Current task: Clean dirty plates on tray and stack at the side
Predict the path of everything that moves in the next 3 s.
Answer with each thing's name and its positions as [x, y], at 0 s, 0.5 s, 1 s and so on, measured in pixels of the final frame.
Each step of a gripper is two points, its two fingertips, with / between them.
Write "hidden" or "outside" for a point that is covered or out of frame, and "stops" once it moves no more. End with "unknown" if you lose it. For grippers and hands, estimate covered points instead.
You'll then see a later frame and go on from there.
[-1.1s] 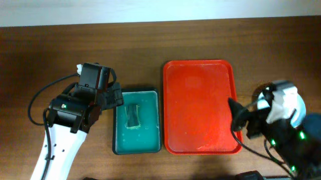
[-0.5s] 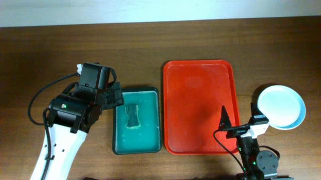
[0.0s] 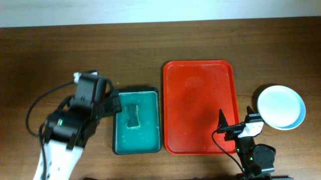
robot's left gripper: [86, 103]/[115, 96] [68, 112]/[93, 107] [81, 117]/[104, 111] stops

